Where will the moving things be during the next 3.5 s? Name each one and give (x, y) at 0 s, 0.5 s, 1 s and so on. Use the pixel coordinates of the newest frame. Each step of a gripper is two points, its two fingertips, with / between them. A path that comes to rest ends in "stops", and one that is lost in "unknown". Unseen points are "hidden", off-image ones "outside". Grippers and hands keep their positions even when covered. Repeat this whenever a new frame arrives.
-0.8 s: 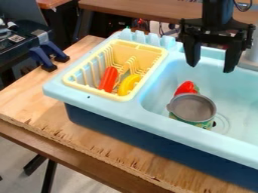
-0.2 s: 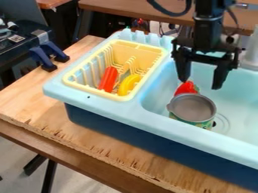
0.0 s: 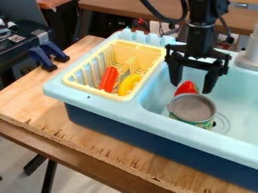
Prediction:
red toy pepper: (187, 90) (188, 90) (189, 88) (220, 74) (233, 99) (238, 129) (245, 131) (251, 137)
black robot gripper: (175, 85)/(206, 93) (175, 92)/(205, 99) (177, 94)/(203, 100) (205, 81)/(235, 87) (219, 104)/(246, 114) (225, 133)/(251, 144) (231, 135)/(256, 148) (230, 125)/(256, 138)

